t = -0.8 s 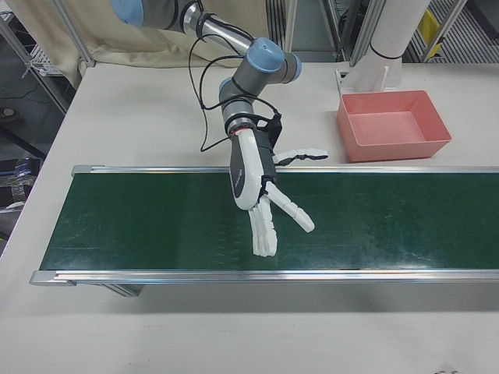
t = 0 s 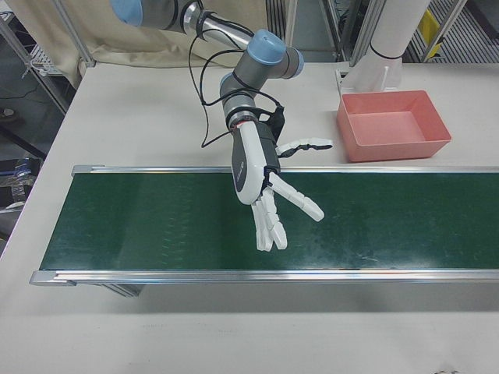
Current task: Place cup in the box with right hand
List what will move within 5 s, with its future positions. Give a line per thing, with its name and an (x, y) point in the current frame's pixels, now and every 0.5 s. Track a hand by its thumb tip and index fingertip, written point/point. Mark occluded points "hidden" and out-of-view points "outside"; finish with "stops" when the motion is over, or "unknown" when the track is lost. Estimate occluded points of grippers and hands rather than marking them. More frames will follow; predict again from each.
blue plastic cup: hidden hidden hidden hidden hidden hidden hidden (491, 205) (452, 205) (414, 204) (381, 204)
five-fingered robot hand: (332, 144)/(321, 218) (334, 148)/(324, 220) (331, 157)/(321, 227) (327, 166)/(318, 233) (331, 177)/(324, 238) (349, 186)/(346, 237) (356, 172)/(355, 229) (348, 171)/(343, 226) (348, 171)/(341, 229) (348, 171)/(338, 232) (348, 173)/(337, 234)

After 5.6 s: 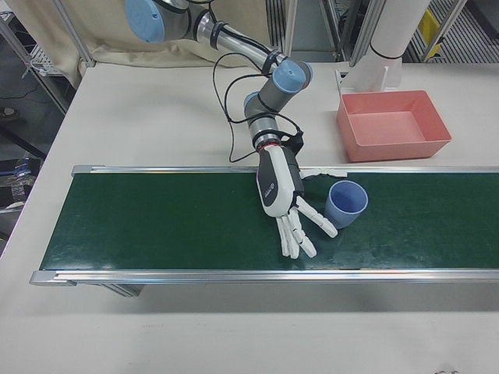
blue plastic cup: (345, 204) (326, 197) (327, 178) (356, 141) (404, 112) (413, 109) (404, 118) (395, 127) (386, 134) (377, 141) hidden
five-fingered robot hand: (347, 175)/(335, 235) (344, 176)/(334, 222) (354, 160)/(347, 200) (385, 122)/(382, 165) (427, 94)/(430, 130) (435, 85)/(442, 123) (425, 87)/(436, 131) (415, 88)/(431, 138) (430, 74)/(449, 121) (448, 59)/(468, 102) (433, 69)/(452, 105)

